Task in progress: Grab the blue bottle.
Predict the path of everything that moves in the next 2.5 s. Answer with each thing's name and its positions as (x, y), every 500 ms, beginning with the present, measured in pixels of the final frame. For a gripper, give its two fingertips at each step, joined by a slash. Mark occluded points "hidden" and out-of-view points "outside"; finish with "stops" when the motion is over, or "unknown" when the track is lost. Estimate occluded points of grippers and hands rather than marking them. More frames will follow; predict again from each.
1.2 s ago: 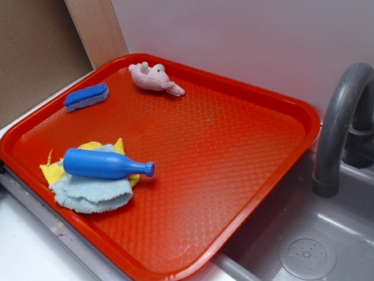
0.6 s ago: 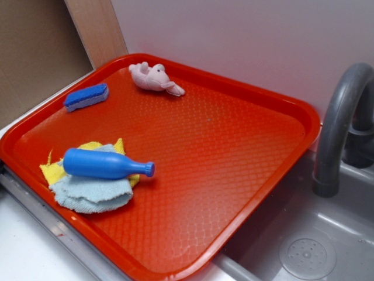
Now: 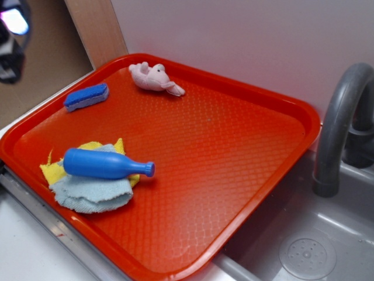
blue plastic bottle: (104, 164) (104, 164) (104, 164) (105, 164) (98, 143) (91, 121)
robot's right gripper: (28, 33)/(24, 70) (71, 74)/(64, 113) (99, 125)/(89, 164) (110, 154)/(100, 193) (113, 158)/(106, 189) (91, 105)/(95, 132)

